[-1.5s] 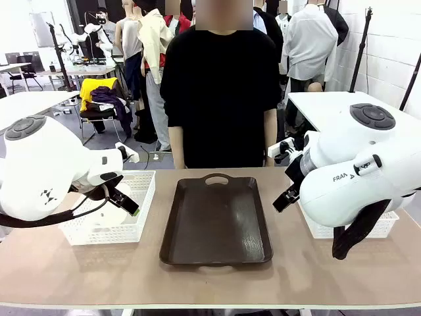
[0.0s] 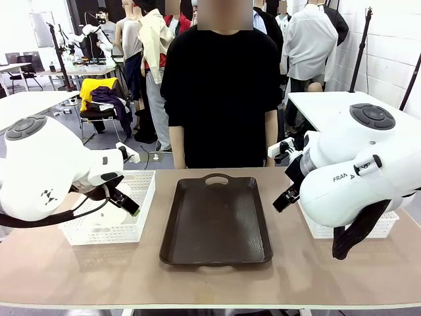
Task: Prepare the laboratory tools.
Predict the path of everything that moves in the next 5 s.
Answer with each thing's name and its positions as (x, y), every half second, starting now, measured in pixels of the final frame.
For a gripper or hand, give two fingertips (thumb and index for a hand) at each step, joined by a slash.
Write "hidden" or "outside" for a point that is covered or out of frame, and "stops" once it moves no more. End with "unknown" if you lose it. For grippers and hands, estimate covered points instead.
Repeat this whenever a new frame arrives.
hand on the left: outside outside outside outside outside outside (202, 174)/(197, 182) (210, 171)/(205, 180) (211, 170)/(207, 179) (208, 171)/(204, 180) (206, 172)/(201, 182)
hand on the right: outside outside outside outside outside (304, 165)/(301, 172) (339, 147)/(334, 150) (344, 129)/(342, 133) (317, 149)/(331, 165) (313, 149)/(328, 164) (310, 148)/(325, 163)
robot's left gripper: (135, 213)/(115, 200) (132, 182)/(110, 172) (121, 152)/(109, 160) (93, 141)/(92, 160) (82, 137)/(87, 160) (81, 144)/(88, 167) (84, 148)/(90, 172) stops
robot's right gripper: (300, 193)/(278, 209) (298, 181)/(275, 193) (317, 161)/(300, 158) (331, 167)/(327, 148) (340, 170)/(340, 147) stops

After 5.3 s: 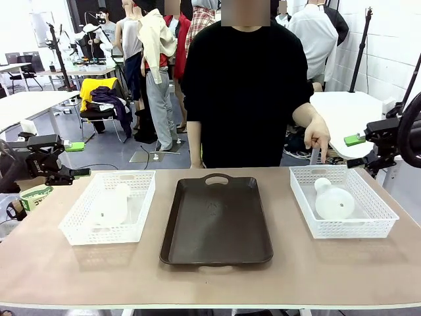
hand on the right: (308, 147)/(323, 163) (308, 146)/(323, 161) (305, 143)/(320, 157) (302, 143)/(314, 159) (301, 143)/(313, 158) (301, 144)/(310, 157) (285, 151)/(282, 159) outside outside outside outside
robot's right gripper: (347, 166)/(345, 144) (362, 146)/(351, 128) (356, 148)/(331, 140) (352, 164)/(324, 163) (342, 172)/(314, 170) (344, 182)/(316, 180) (344, 181)/(316, 179) (343, 184)/(315, 182) (338, 184)/(310, 182) (339, 188)/(311, 187) (335, 190)/(317, 190)

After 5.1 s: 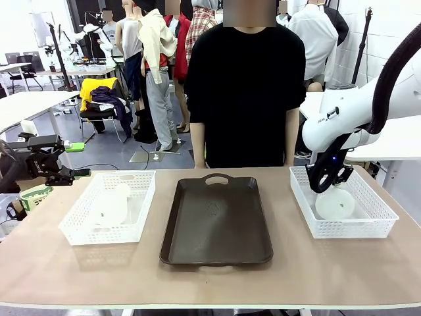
translucent white conical flask: (333, 200) (333, 200) (333, 200) (333, 200) (335, 198) (343, 184) (352, 173) (357, 174) stops
hand on the left: outside outside outside outside outside outside (208, 169)/(203, 178) (217, 153)/(212, 158) (218, 148)/(211, 158) (217, 155)/(206, 172) (217, 155)/(205, 172)
robot's right gripper: (334, 191)/(318, 190) (334, 191)/(319, 190) (334, 191)/(319, 190) (334, 191)/(319, 190) (334, 190)/(319, 190) (342, 174)/(327, 174) (351, 161)/(334, 162) stops

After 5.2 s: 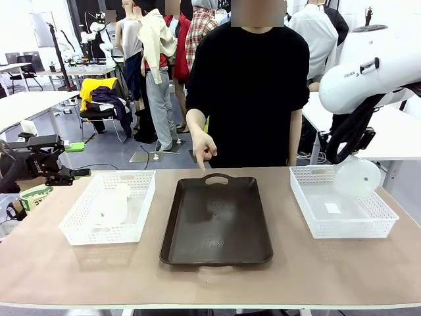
translucent white conical flask: (355, 174) (316, 166) (278, 165) (248, 186) (241, 195) stops
hand on the left: (216, 155)/(204, 171) (213, 157)/(201, 173) (206, 156)/(193, 167) (183, 141)/(169, 127) (183, 121)/(169, 96) (187, 125)/(173, 94) (187, 131)/(171, 103) (185, 137)/(166, 118) (184, 143)/(162, 133) (182, 148)/(160, 143) (181, 152)/(159, 151)
robot's right gripper: (348, 160)/(331, 161) (312, 144)/(296, 146) (270, 145)/(254, 148) (237, 173)/(222, 176) (232, 181)/(218, 185) stops

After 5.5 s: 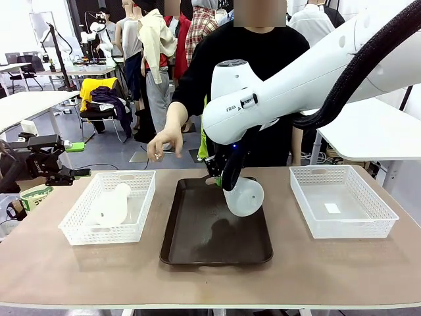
translucent white conical flask: (242, 193) (240, 192) (226, 182) (214, 174) (212, 171) (214, 172) (215, 174) (210, 169) (211, 173) (209, 175) (209, 180)
hand on the left: (179, 157)/(159, 158) (192, 145)/(195, 153) (197, 161)/(194, 170) outside outside outside outside outside outside outside outside
robot's right gripper: (233, 179)/(219, 182) (232, 177)/(218, 181) (213, 164)/(200, 168) (197, 155)/(187, 158) (192, 150)/(186, 154) (200, 156)/(196, 160) (197, 156)/(194, 160) (194, 148)/(194, 154) (199, 150)/(201, 157) (199, 152)/(200, 159) (200, 157)/(200, 164)

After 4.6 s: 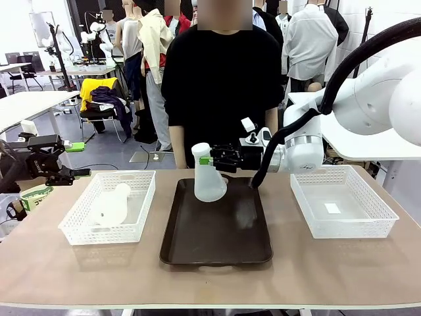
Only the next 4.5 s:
translucent white conical flask: (209, 175) (209, 181) (210, 184) (211, 186) stops
robot's right gripper: (200, 152)/(200, 159) (201, 158)/(200, 165) (201, 162)/(201, 169) (204, 160)/(204, 170) (209, 161)/(209, 172) (210, 161)/(210, 172) (210, 161)/(210, 172) (210, 161)/(210, 172) (215, 152)/(215, 163) (247, 139)/(243, 150)

